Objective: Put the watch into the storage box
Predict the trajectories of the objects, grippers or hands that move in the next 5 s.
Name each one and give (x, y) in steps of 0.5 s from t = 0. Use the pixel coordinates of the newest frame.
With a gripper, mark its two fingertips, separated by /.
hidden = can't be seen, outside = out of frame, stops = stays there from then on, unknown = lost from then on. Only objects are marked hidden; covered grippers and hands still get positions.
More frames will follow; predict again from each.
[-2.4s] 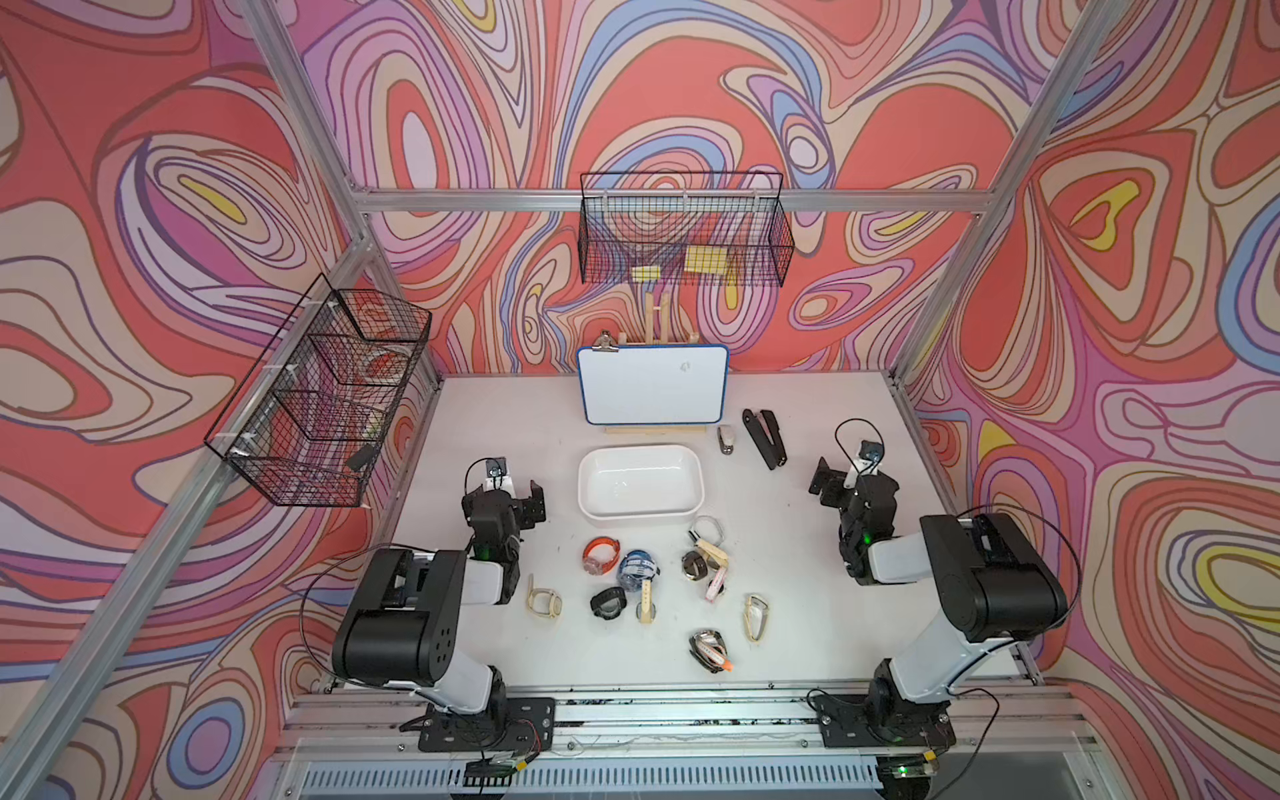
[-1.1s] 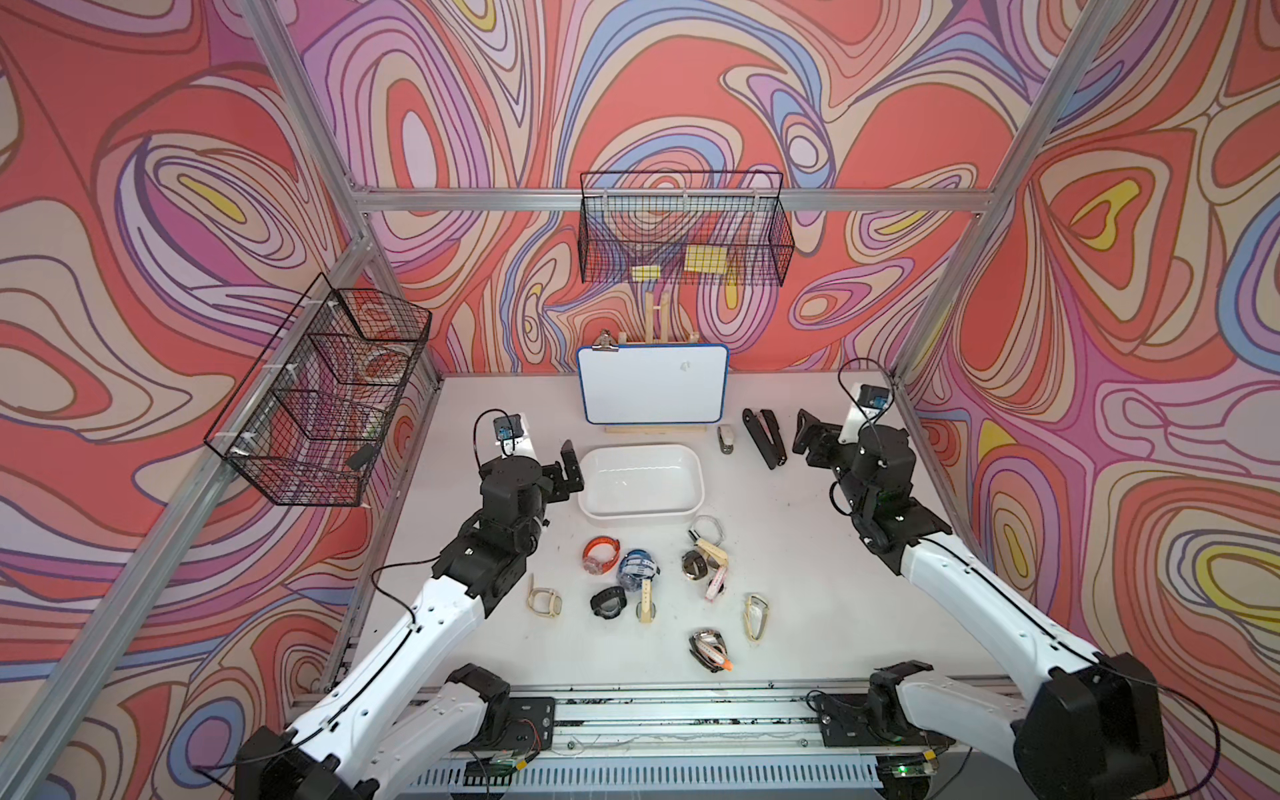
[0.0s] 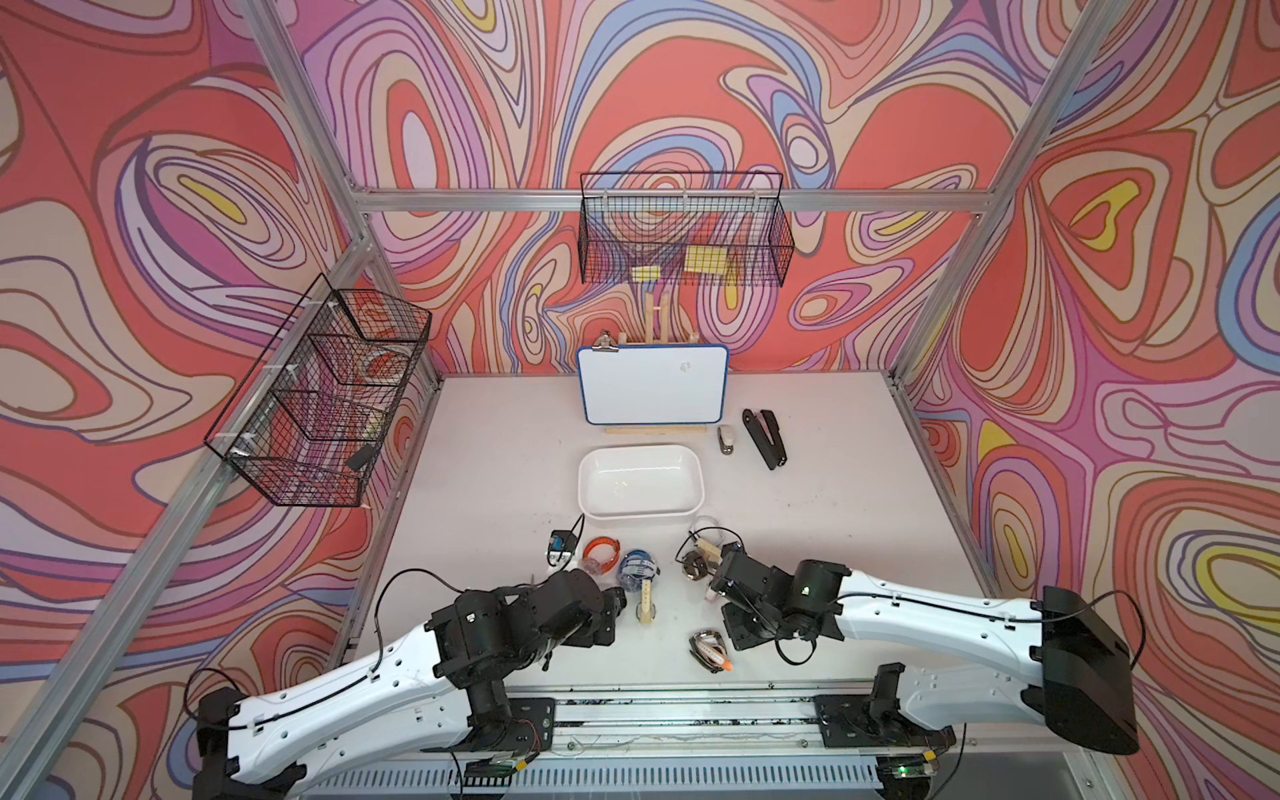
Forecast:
orange and white watch: (712, 652) (712, 652) (710, 652) (709, 653) (708, 654) (708, 654) (703, 654) (696, 646) (691, 601) (686, 526) hidden
robot's right gripper: (727, 629)/(746, 623) (714, 630)/(730, 625) (711, 635)/(724, 630) (712, 621)/(733, 615) (715, 647)/(738, 640) (723, 659)/(750, 651) (710, 655)/(735, 648) (718, 647)/(722, 646) (713, 613)/(717, 612) (696, 523)/(701, 522) (671, 464)/(675, 464)

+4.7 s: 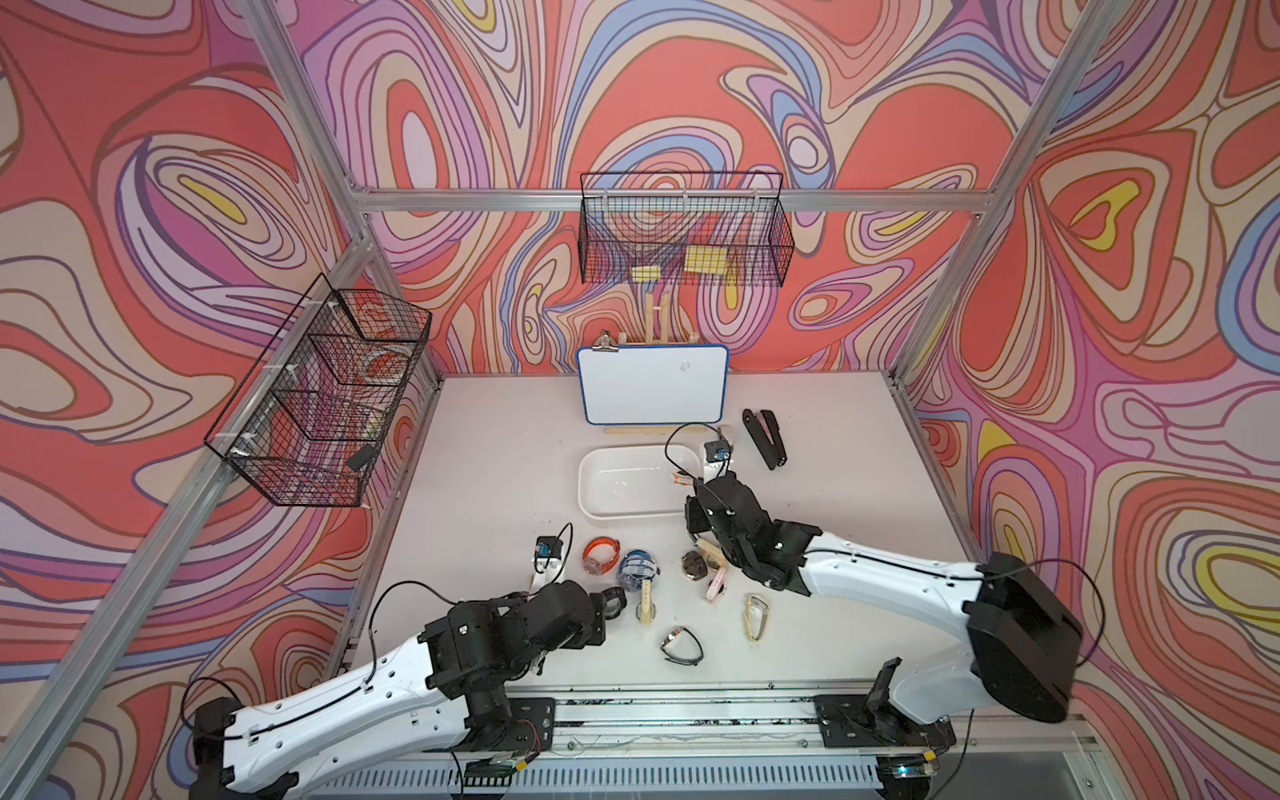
robot's left gripper: (549, 601)/(604, 602) (533, 603)/(589, 604) (532, 603)/(589, 604) (533, 603)/(589, 604) (527, 604)/(584, 605) (546, 601)/(601, 607) (596, 590)/(644, 609) (607, 587)/(653, 615) (614, 587)/(658, 623) (616, 582)/(661, 619) (607, 577)/(654, 612)
robot's right gripper: (693, 481)/(697, 480) (667, 468)/(670, 467) (657, 468)/(671, 465) (660, 458)/(680, 454) (664, 452)/(681, 450) (724, 538)/(738, 540) (716, 585)/(726, 590) (714, 586)/(724, 591) (708, 584)/(719, 590) (707, 569)/(710, 570) (717, 561)/(720, 562)

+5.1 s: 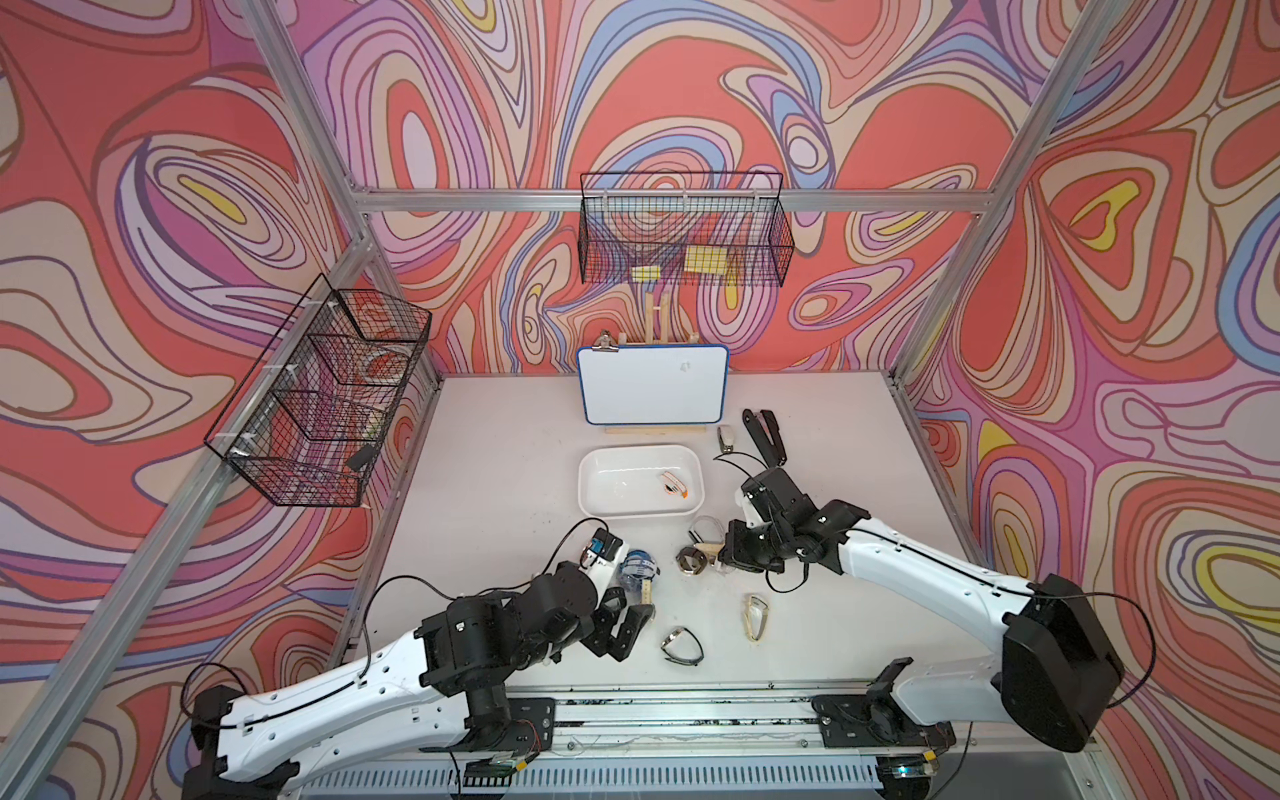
pink watch: (724, 560) (689, 521) (652, 496) stops
robot's left gripper: (603, 576)/(651, 610) (573, 566)/(626, 594) (557, 565)/(612, 590) (550, 565)/(608, 584) (513, 575)/(571, 564) (536, 607)/(572, 596) (539, 608)/(567, 601) (544, 606)/(567, 601) (551, 608)/(562, 606) (560, 580)/(567, 579) (622, 471)/(629, 471)
robot's right gripper: (719, 555)/(722, 556) (665, 484)/(669, 484) (645, 503)/(648, 503) (633, 506)/(650, 504) (625, 462)/(651, 461) (663, 487)/(693, 488) (672, 496)/(703, 496) (686, 537)/(712, 530) (669, 587)/(694, 560) (669, 580)/(697, 552) (682, 557)/(720, 539)

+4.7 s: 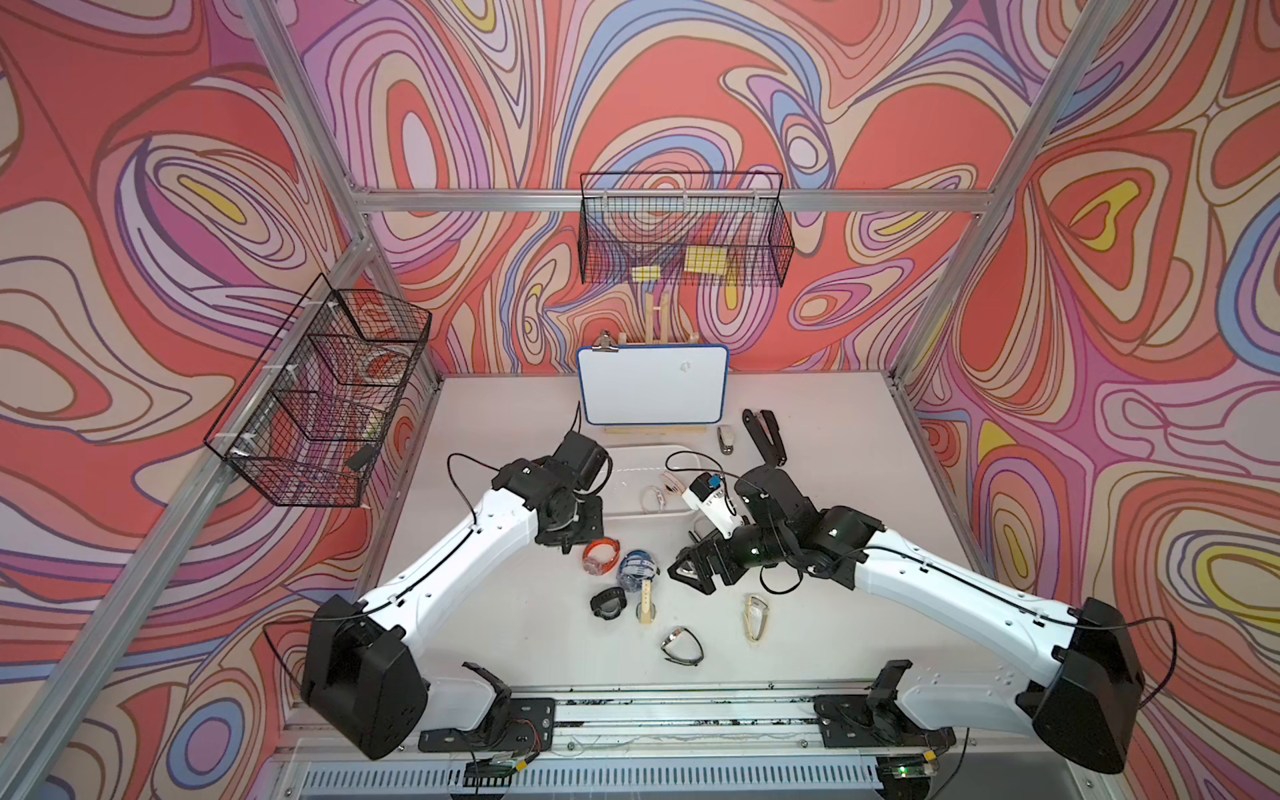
cream strap watch: (754, 616) (754, 616) (754, 616) (754, 616) (754, 616) (754, 616) (754, 616) (754, 606) (718, 538) (644, 484) (636, 490)
robot's left gripper: (580, 529)/(588, 528) (632, 477)/(638, 478) (622, 485)/(636, 486) (613, 475)/(654, 478) (633, 528)/(687, 556) (636, 565)/(690, 604) (663, 590)/(710, 644) (671, 614)/(708, 677) (629, 588)/(674, 643) (562, 562)/(617, 603) (556, 560)/(612, 600)
robot's right gripper: (670, 572)/(701, 547) (694, 561)/(734, 545) (711, 576)/(757, 569) (740, 597)/(783, 600) (750, 620)/(784, 628) (755, 617)/(779, 623) (761, 617)/(773, 620) (766, 612)/(768, 613) (724, 530)/(726, 530) (651, 479)/(653, 479) (644, 487)/(645, 487)

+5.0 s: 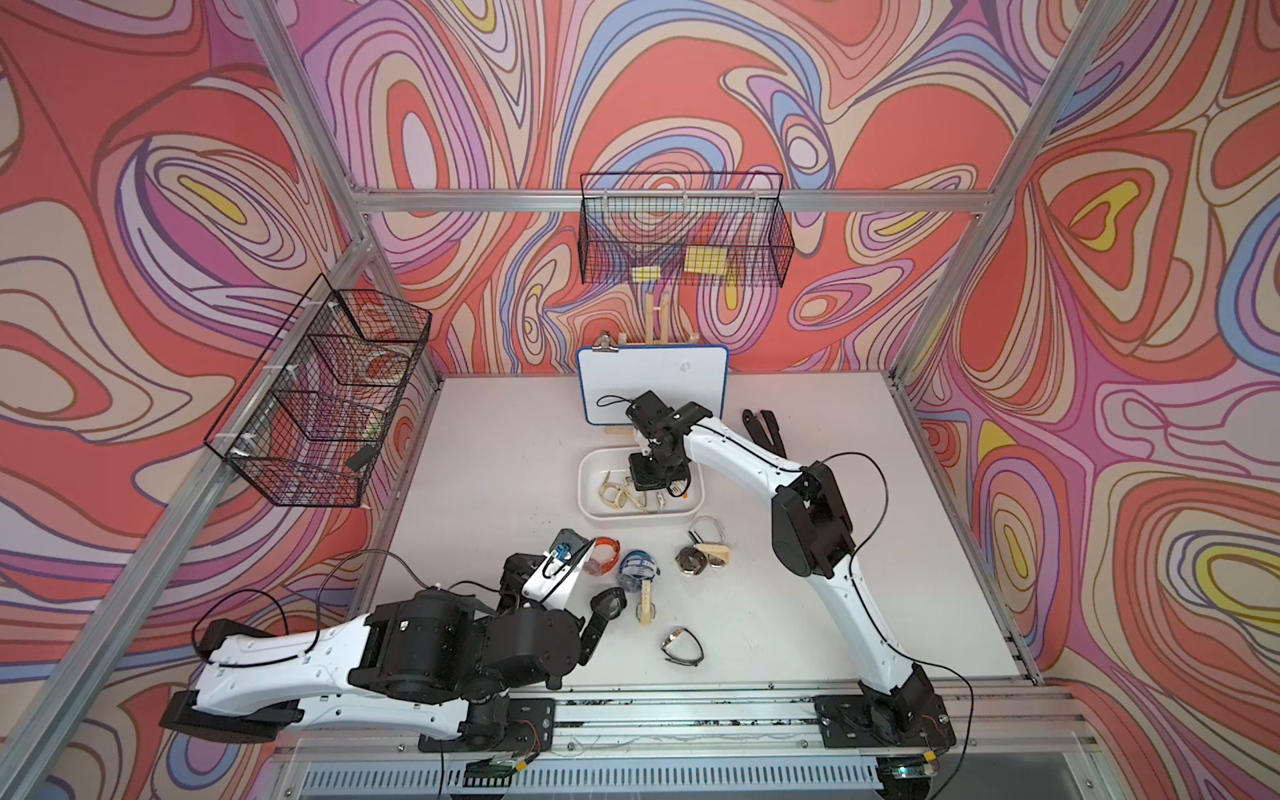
tan strap watch: (646, 600) (646, 600) (646, 600) (646, 600) hidden hidden (646, 600) hidden hidden (664, 566) (662, 566)
robot's left gripper: (556, 560)/(612, 600) (555, 561)/(611, 600) (553, 562)/(611, 599) (552, 565)/(611, 588) (614, 578)/(665, 598) (629, 605)/(667, 615) (639, 595)/(670, 602) (642, 596)/(655, 600) (645, 574)/(655, 575) (649, 557)/(658, 557) (650, 558)/(659, 557)
robot's right gripper: (644, 487)/(645, 487) (645, 490)/(648, 489) (635, 484)/(651, 483) (643, 486)/(682, 481) (711, 546)/(750, 546) (718, 553)/(754, 554) (724, 555)/(759, 555) (722, 556)/(757, 556) (709, 544)/(740, 547) (678, 554)/(696, 558) (664, 563)/(681, 565)

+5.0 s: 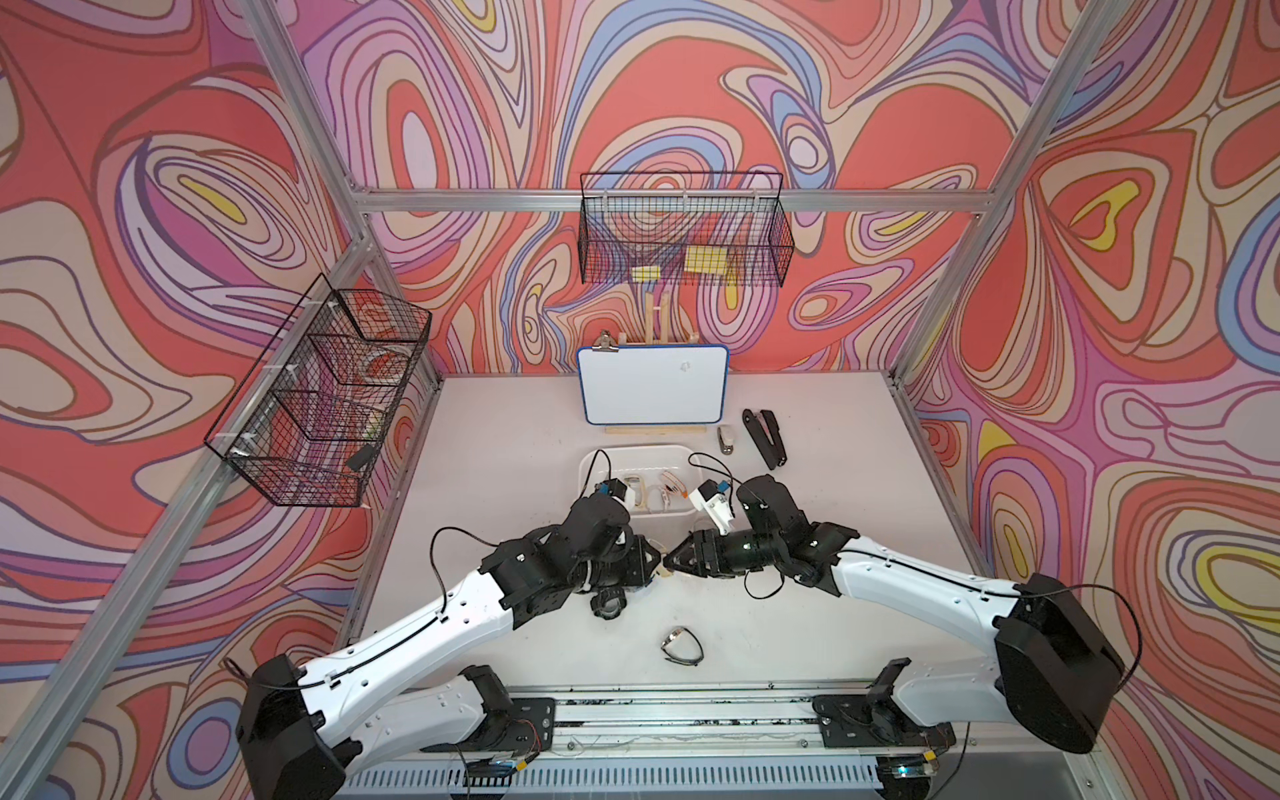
tan strap watch: (662, 566) (662, 566) (645, 532) (643, 502) (656, 494) (673, 500) (676, 498) (676, 498) (676, 498) hidden hidden
robot's left gripper: (650, 558)/(659, 557) (651, 558)/(659, 557) (624, 552)/(664, 547) (543, 545)/(601, 536) (515, 556)/(575, 547) (515, 559)/(575, 552) (519, 561)/(579, 554) (565, 552)/(621, 554) (643, 565)/(687, 581) (686, 559)/(727, 576) (708, 545)/(748, 566)
robot's right gripper: (664, 563)/(681, 565) (661, 559)/(667, 560) (658, 550)/(661, 551) (645, 491)/(651, 491) (665, 489)/(670, 487) (682, 502)/(687, 499) (676, 498)/(690, 492) (683, 481)/(704, 474) (725, 546)/(767, 547) (741, 551)/(782, 562) (776, 537)/(817, 550)

